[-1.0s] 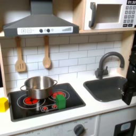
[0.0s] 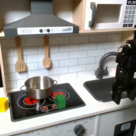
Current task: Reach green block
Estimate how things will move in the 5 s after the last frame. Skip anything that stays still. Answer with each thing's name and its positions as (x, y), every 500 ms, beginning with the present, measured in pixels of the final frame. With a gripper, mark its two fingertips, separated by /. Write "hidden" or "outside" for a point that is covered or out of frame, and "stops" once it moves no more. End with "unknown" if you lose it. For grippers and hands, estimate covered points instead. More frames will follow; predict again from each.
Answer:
gripper: (117, 102)/(129, 98) (110, 100)/(122, 96) (101, 96)/(113, 93) (91, 94)/(103, 90) (84, 92)/(96, 89) (78, 90)/(90, 87) (73, 89)/(84, 86) (67, 89)/(78, 86) (61, 89)/(73, 87) (58, 91)/(70, 89) (56, 93)/(67, 90)

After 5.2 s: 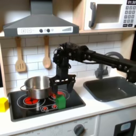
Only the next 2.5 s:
gripper: (55, 93)/(67, 91) (54, 95)/(66, 93) (54, 98)/(65, 96) (53, 102)/(64, 99) (52, 104)/(63, 101) (52, 106)/(63, 103)

